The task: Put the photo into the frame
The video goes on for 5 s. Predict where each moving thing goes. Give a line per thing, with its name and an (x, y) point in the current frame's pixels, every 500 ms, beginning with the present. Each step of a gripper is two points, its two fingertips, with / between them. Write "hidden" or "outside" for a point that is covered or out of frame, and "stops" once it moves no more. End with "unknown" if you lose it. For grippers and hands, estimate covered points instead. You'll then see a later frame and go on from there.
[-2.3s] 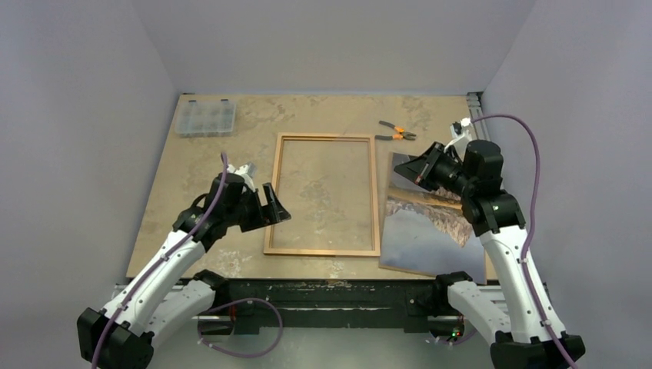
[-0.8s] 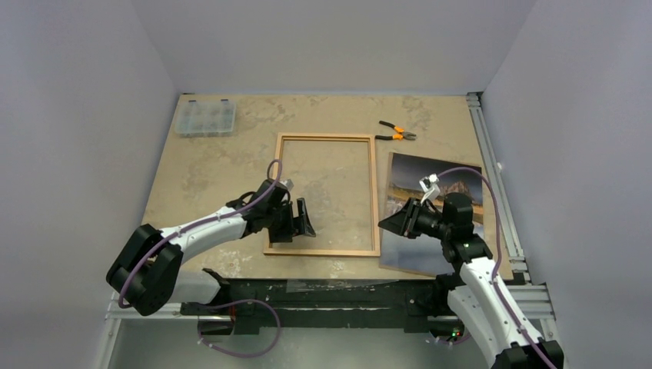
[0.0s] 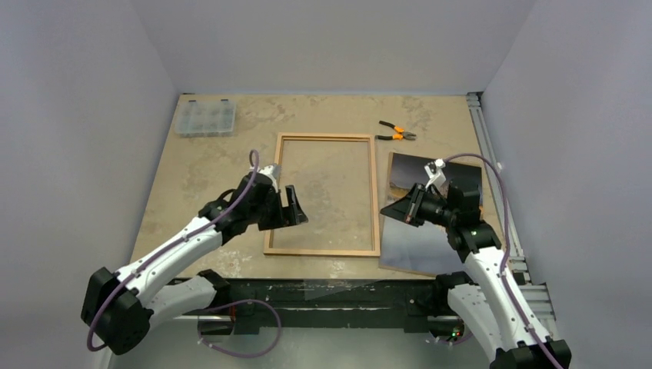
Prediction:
clear plastic sheet: (341, 220) (346, 206) (347, 199) (347, 191) (344, 185) (339, 183) (337, 183) (335, 183) (331, 183) (328, 183) (325, 181)
robot's left gripper: (285, 222)/(306, 219) (258, 225)/(281, 222) (266, 239)/(280, 236) (271, 241)/(275, 240) (265, 247)/(286, 243) (265, 234)/(286, 227) (262, 225)/(278, 218) (264, 228)/(271, 225) stops
robot's right gripper: (381, 210)/(381, 210) (387, 195)/(387, 195) (387, 188)/(387, 188) (387, 180)/(387, 180) (387, 172)/(387, 172) (384, 166)/(384, 166) (379, 165)/(379, 165) (375, 163)/(375, 163) (369, 166)/(369, 166) (364, 165)/(364, 165) (357, 162)/(357, 162)

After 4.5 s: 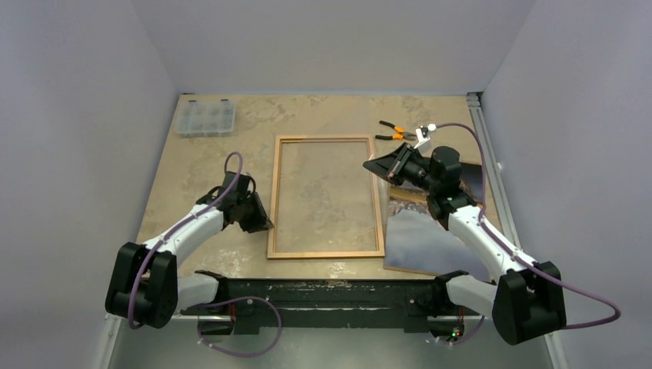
robot's right gripper: (364, 164)/(364, 164) (357, 162)/(357, 162) (352, 163)/(352, 163) (350, 161)/(350, 161) (348, 170)/(348, 170) (349, 173)/(349, 173) (350, 179)/(350, 179) (354, 188)/(354, 188) (352, 195)/(355, 196) (347, 196)/(362, 201) (351, 196)/(369, 201)

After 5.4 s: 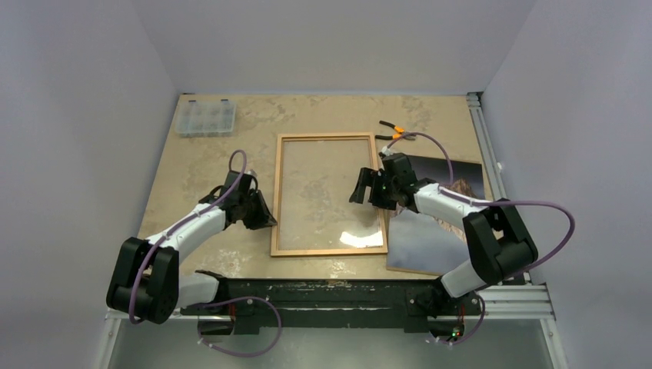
robot's right gripper: (350, 200)/(370, 204) (351, 200)/(373, 203) (353, 200)/(376, 202) (354, 199)/(378, 201) (361, 200)/(385, 201) (362, 203)/(385, 205) (378, 198)/(391, 204) (382, 203)/(387, 206) (383, 204)/(386, 205) (378, 199)/(382, 199) (378, 198)/(382, 198)

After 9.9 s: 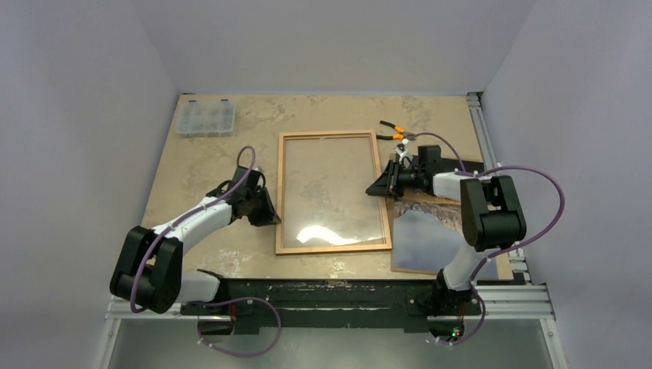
clear plastic sheet: (331, 190) (332, 188) (336, 183) (334, 179) (329, 178) (327, 178) stops
robot's right gripper: (366, 192)/(367, 192) (368, 185)/(368, 185) (370, 169)/(370, 169) (365, 165)/(365, 165) (360, 163)/(360, 163) (356, 162)/(356, 162) (354, 163)/(354, 163) (352, 162)/(352, 162) (351, 163)/(351, 163) (353, 170)/(353, 170) (354, 172)/(354, 172)

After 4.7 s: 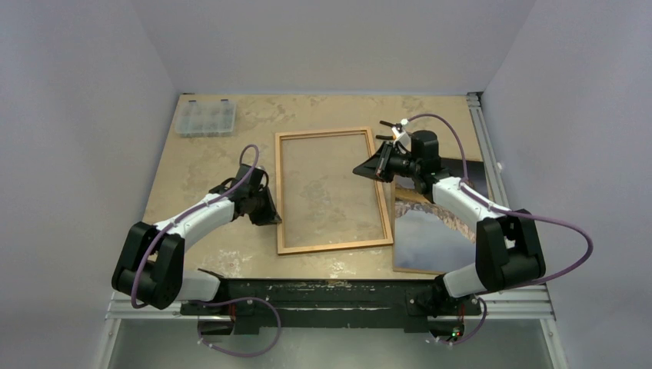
robot's right gripper: (354, 171)/(354, 171) (354, 173)/(354, 173) (357, 183)/(357, 183) (355, 193)/(360, 196) (353, 193)/(366, 198) (356, 196)/(371, 200) (355, 197)/(373, 198) (357, 196)/(377, 197) (359, 189)/(380, 190) (362, 188)/(383, 189) (374, 195)/(388, 199)

